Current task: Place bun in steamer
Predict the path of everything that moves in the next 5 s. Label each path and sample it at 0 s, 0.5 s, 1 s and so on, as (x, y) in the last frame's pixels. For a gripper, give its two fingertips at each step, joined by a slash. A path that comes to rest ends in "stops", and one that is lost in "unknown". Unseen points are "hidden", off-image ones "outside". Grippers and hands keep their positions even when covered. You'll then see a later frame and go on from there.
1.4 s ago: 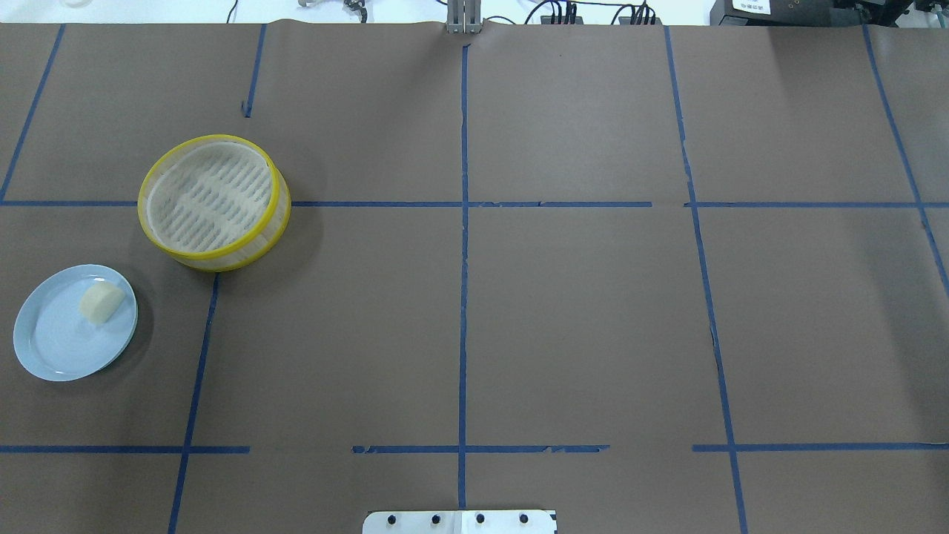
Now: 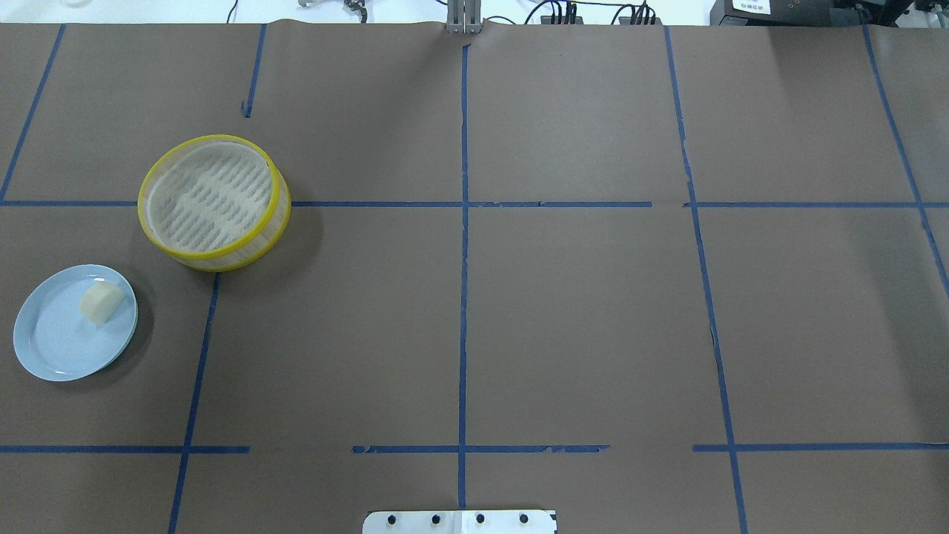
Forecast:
white bun: (101, 301) (101, 301) (101, 301) (101, 301) (101, 301) (101, 301) (101, 301) (101, 301) (102, 302) (97, 284) (83, 242)
robot's left gripper: outside outside outside/(48, 253) (25, 266)/(82, 275) (50, 289)/(104, 298) (63, 298)/(115, 308) (71, 300)/(121, 309) (78, 301)/(119, 309) (92, 304)/(111, 308) (97, 302)/(110, 305) (61, 296)/(74, 300)

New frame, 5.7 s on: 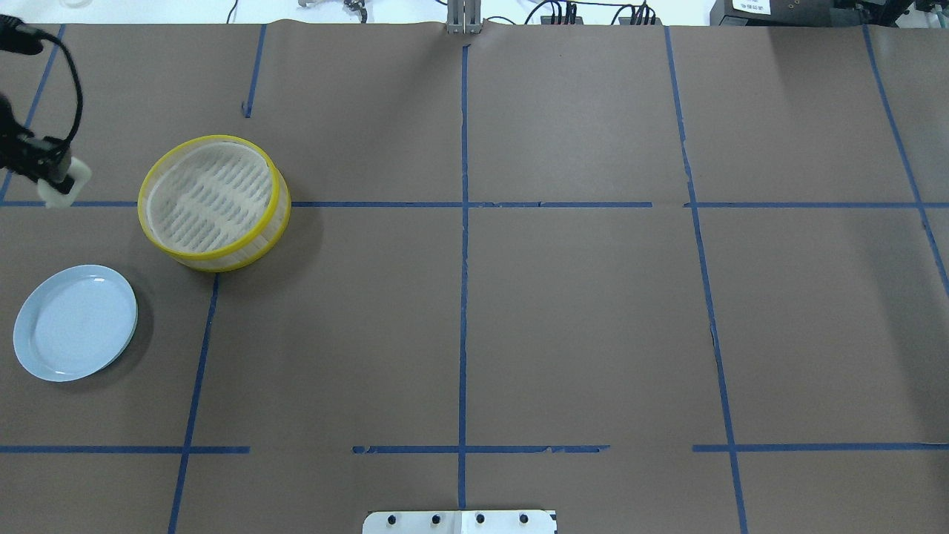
white bun: (64, 181) (182, 171) (203, 182) (208, 195) (212, 203) stops
robot's left gripper: (53, 187)/(67, 190) (178, 170)/(190, 173) (206, 188)/(216, 191) (202, 200)/(214, 203) (186, 193)/(228, 204) (155, 157)/(208, 171) outside/(31, 112) outside outside outside outside

